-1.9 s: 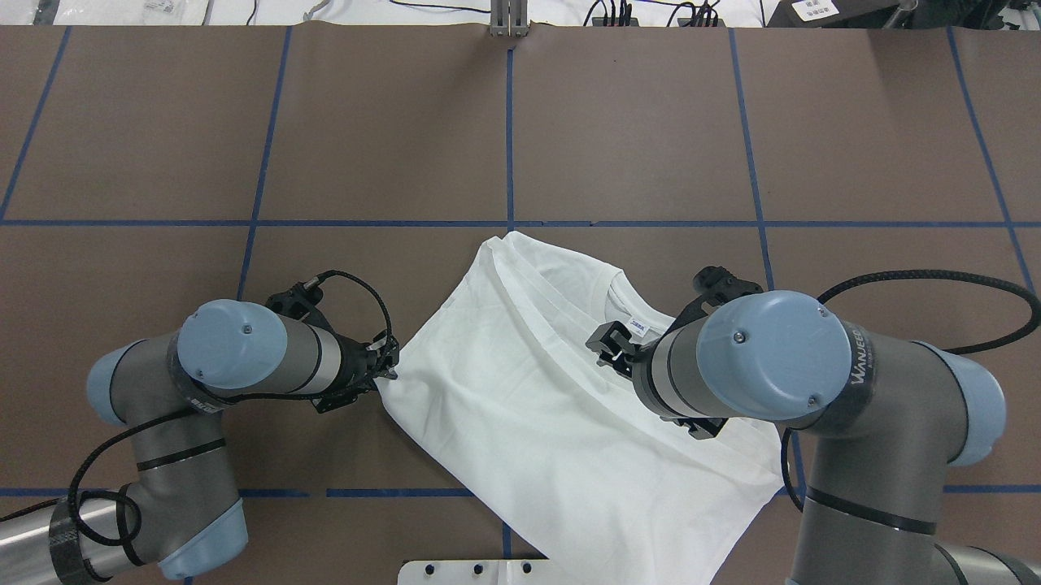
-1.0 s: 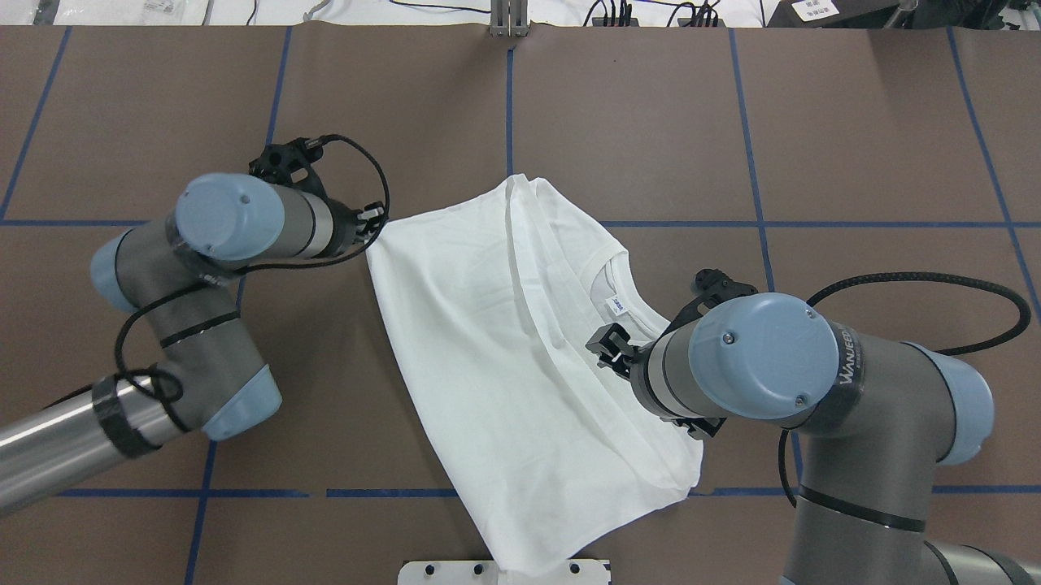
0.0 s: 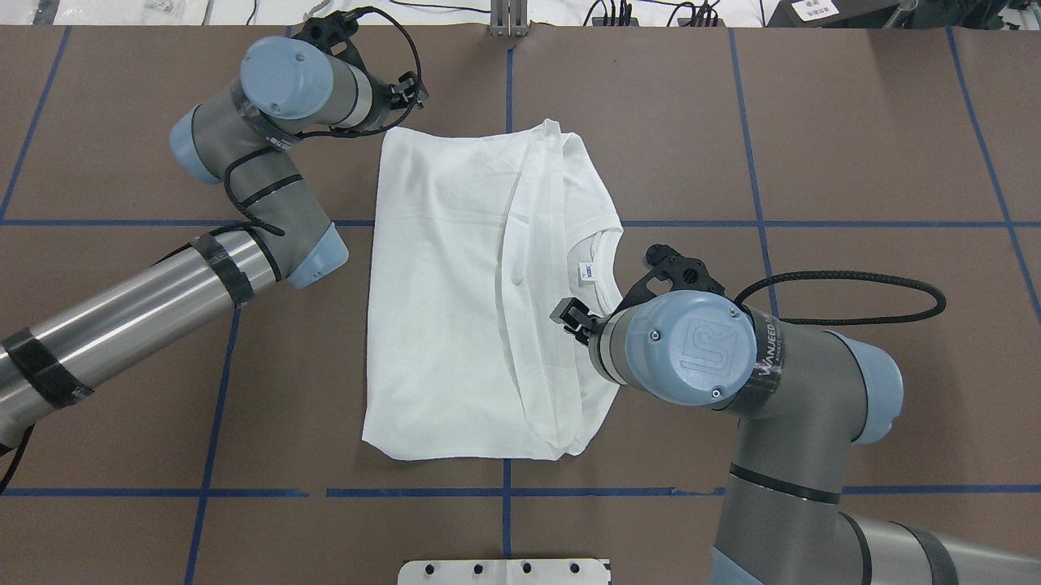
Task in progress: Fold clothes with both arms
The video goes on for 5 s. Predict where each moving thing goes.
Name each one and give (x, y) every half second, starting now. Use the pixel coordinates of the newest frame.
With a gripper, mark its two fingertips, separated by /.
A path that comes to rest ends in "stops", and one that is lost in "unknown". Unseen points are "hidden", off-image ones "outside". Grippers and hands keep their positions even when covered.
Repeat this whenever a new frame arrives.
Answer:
robot's left gripper: (383, 124)/(417, 107) (335, 144)/(384, 122) (315, 151)/(364, 130) (312, 153)/(361, 132) (313, 151)/(363, 130) stops
robot's right gripper: (572, 329)/(629, 369) (545, 327)/(609, 340) (503, 311)/(564, 307) (498, 309)/(556, 299) (580, 324)/(639, 312) (639, 337)/(705, 330) (576, 365)/(636, 392) (561, 398)/(604, 448) (563, 398)/(595, 447) (569, 401)/(596, 443) (578, 420)/(581, 424)

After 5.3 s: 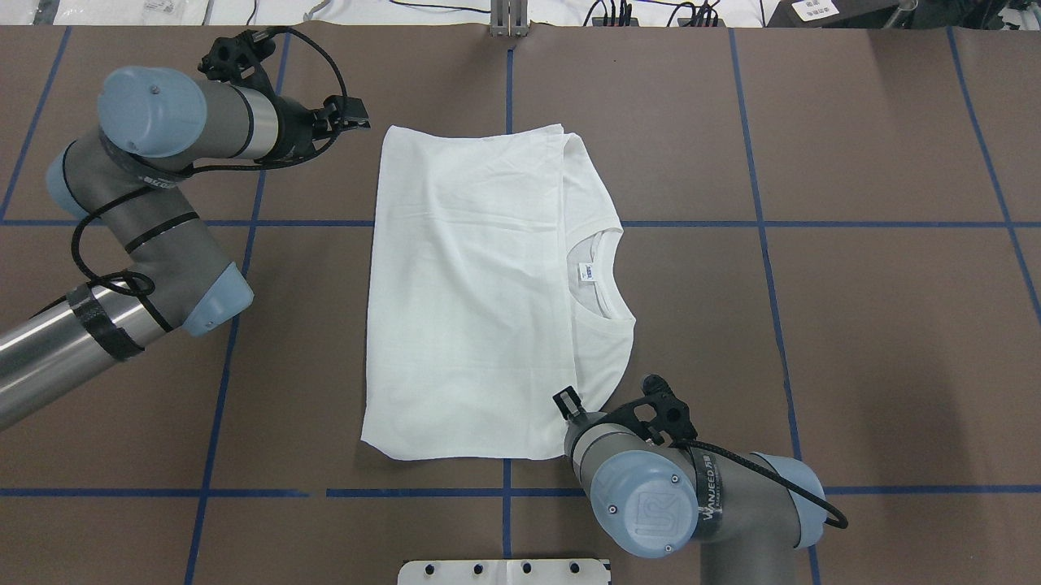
white T-shirt: (490, 294) (490, 294) (490, 294) (490, 294) (490, 294) (490, 294) (491, 307) (494, 323) (499, 347) (499, 314) (493, 290)
robot's left gripper: (319, 150)/(368, 125) (348, 243)/(393, 210) (374, 366)/(409, 331) (361, 438)/(407, 398) (358, 462)/(404, 422) (378, 451)/(397, 432) (388, 439)/(388, 438) (389, 468)/(390, 468) (393, 480)/(394, 479) (399, 371)/(400, 370) (387, 246)/(388, 245)
robot's right gripper: (576, 419)/(577, 422) (582, 417)/(583, 420) (585, 418)/(586, 420) (583, 418)/(585, 420) (582, 418)/(584, 421) (582, 418)/(584, 420) (581, 417)/(583, 420) (585, 438)/(587, 441) (596, 440)/(597, 443) (596, 351)/(598, 355) (575, 232)/(577, 235)

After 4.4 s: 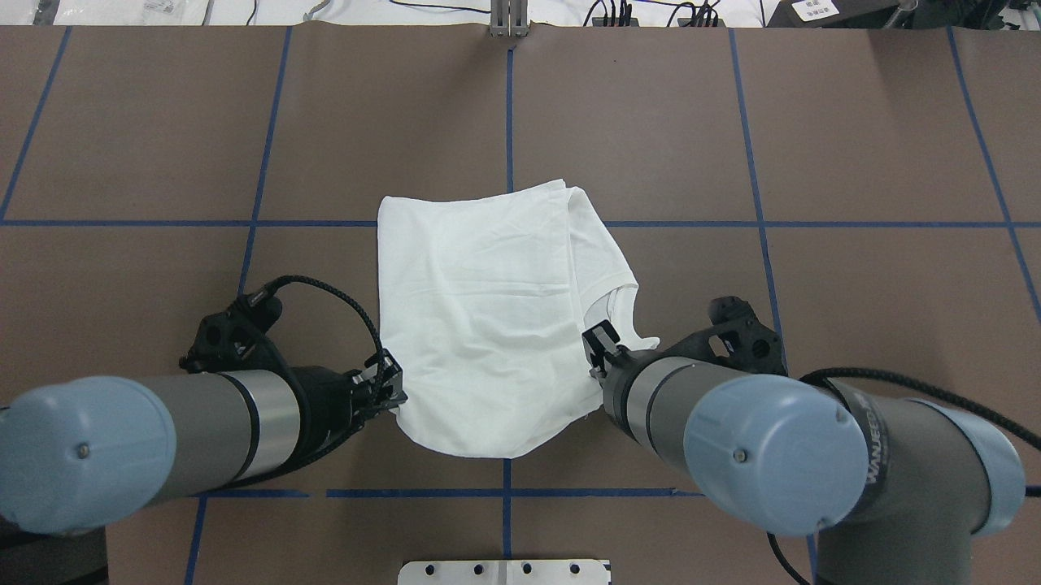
white T-shirt: (499, 317) (494, 292) (488, 268) (484, 247) stops
robot's left gripper: (400, 390)/(401, 389) (388, 257)/(389, 256) (393, 198)/(394, 198) (378, 164)/(380, 163) (317, 130)/(360, 105) (242, 111)/(295, 103) (76, 85)/(129, 99) outside outside outside outside
robot's right gripper: (598, 366)/(600, 369) (579, 241)/(581, 244) (556, 199)/(558, 202) (560, 186)/(563, 189) (602, 126)/(638, 154) (685, 115)/(737, 138) (838, 128)/(895, 131) (996, 156)/outside outside outside outside

